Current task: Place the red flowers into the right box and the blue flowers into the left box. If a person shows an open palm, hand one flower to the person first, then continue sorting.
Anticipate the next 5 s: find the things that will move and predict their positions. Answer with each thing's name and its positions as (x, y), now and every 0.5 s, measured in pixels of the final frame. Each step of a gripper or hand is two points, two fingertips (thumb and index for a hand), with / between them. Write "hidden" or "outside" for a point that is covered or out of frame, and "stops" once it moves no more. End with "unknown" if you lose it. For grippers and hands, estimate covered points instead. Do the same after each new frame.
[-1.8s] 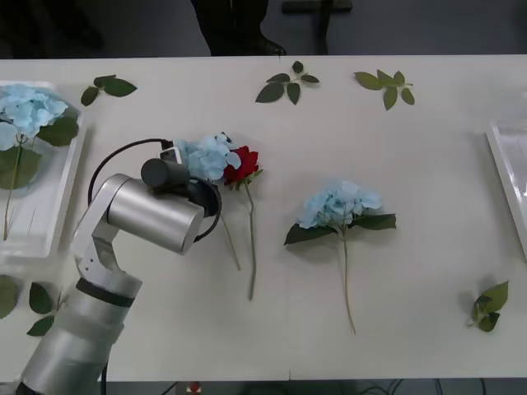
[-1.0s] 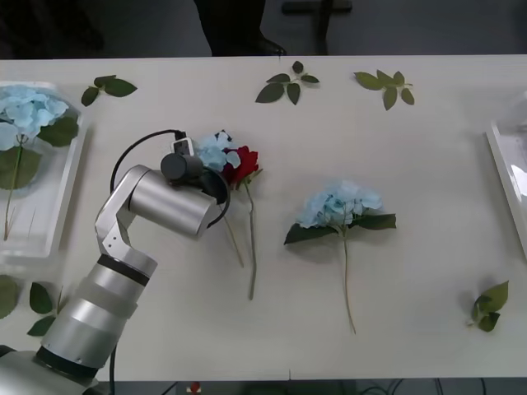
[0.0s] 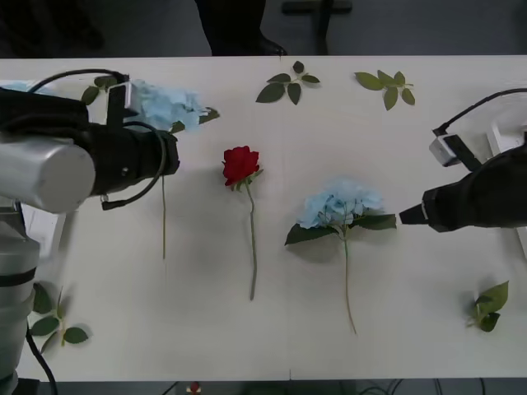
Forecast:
blue hydrangea flower: (166, 165) (179, 92) (102, 86) hidden hidden hidden hidden hidden hidden hidden hidden
blue hydrangea flower: (342, 250) (342, 250) (342, 250) (342, 250) (342, 250) (340, 249) (328, 230) (303, 167) (299, 132) (295, 96) (295, 96)
left gripper: (167, 150)/(169, 156) (193, 83)/(194, 91) (114, 77)/(114, 84) outside outside outside outside outside outside (154, 154)/(164, 179) (267, 174)/(284, 207)
right gripper: (400, 217)/(409, 216) (360, 253)/(370, 249) (331, 271)/(351, 264) (331, 274)/(353, 268) (334, 276)/(356, 271) (340, 271)/(350, 268) (339, 255)/(344, 252) (311, 202)/(312, 197) (301, 170)/(301, 164) (291, 137)/(291, 131) (290, 136)/(290, 130)

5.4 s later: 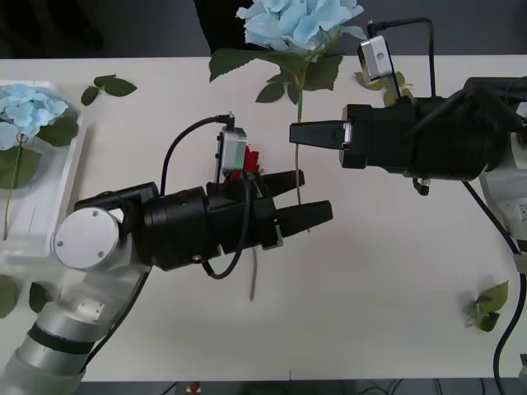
blue hydrangea flower: (295, 95) (294, 97) (292, 91) (188, 69) (16, 64) hidden hidden hidden hidden hidden hidden
left gripper: (303, 177)/(331, 210) (319, 181)/(328, 191) (317, 179)/(321, 185) (220, 149)/(221, 154) (43, 149)/(44, 154) outside outside outside outside (72, 98)/(76, 103) (166, 119)/(171, 123)
right gripper: (290, 136)/(290, 129) (290, 139)/(290, 132) (287, 138)/(291, 133) (285, 140)/(291, 134) (320, 129)/(328, 122) (396, 162)/(401, 128) (449, 180)/(450, 125) (459, 196)/(458, 138) (463, 199)/(462, 140) stops

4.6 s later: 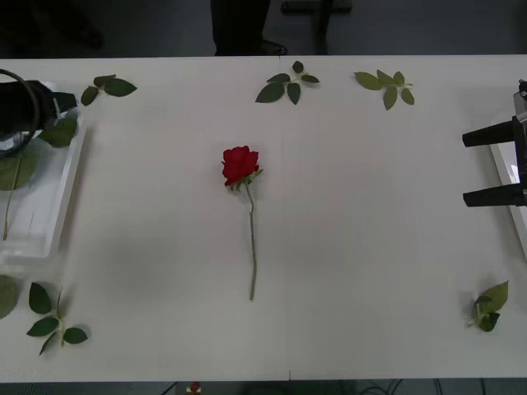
red rose: (246, 220) (246, 220) (246, 220) (246, 220) (246, 220) (244, 213) (240, 202) (214, 152) (214, 96) (248, 84) (280, 83)
left gripper: (72, 98)/(76, 103) (189, 124)/(194, 128) (242, 171)/(251, 176) (246, 200)/(265, 201) (246, 209)/(265, 211) (243, 206)/(259, 208) (240, 195)/(248, 197) (222, 140)/(226, 145) (233, 84)/(236, 92) (266, 70)/(270, 78) (299, 72)/(303, 80)
right gripper: (464, 199)/(463, 140) (464, 199)/(463, 140) (464, 199)/(463, 140) (464, 199)/(463, 140) (464, 199)/(463, 140) (464, 199)/(463, 140) (464, 199)/(463, 140) (463, 203)/(462, 144) (462, 218)/(458, 163) (451, 216)/(441, 177) (403, 207)/(389, 184)
human hand: outside outside (254, 20)/(291, 44) (266, 105)/(297, 128) (260, 113)/(291, 137) (257, 115)/(290, 140) (258, 115)/(291, 138) (258, 114)/(290, 137) (251, 117)/(281, 140) (246, 119)/(276, 143) (245, 120)/(275, 146)

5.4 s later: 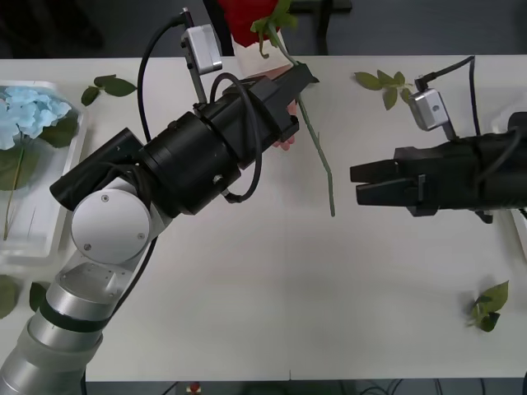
red rose: (285, 83) (285, 83) (285, 83) (285, 84) (284, 89) (339, 50) (351, 27) (349, 11) (349, 4) hidden hidden
left gripper: (306, 68)/(311, 77) (306, 68)/(311, 77) (306, 68)/(311, 77) (306, 68)/(311, 77) (281, 84)/(311, 85) (190, 110)/(216, 118) (137, 118)/(159, 134) (97, 120)/(118, 145) (102, 109)/(115, 151) (127, 116)/(130, 169) (135, 123)/(134, 180)
right gripper: (357, 195)/(350, 174) (320, 193)/(319, 172) (313, 193)/(312, 178) (310, 190)/(309, 183) (310, 189)/(309, 184) (339, 146)/(341, 139) (340, 111)/(343, 104) (332, 82)/(336, 74) (321, 84)/(341, 59) (330, 99)/(359, 55) (394, 140)/(414, 86)
human hand: (245, 121)/(276, 146) (244, 122)/(274, 147) (244, 122)/(275, 147) (244, 122)/(275, 147) (242, 122)/(272, 147) (241, 122)/(269, 147) (287, 81)/(306, 103) (344, 29)/(354, 47) (356, 19)/(363, 39) outside outside

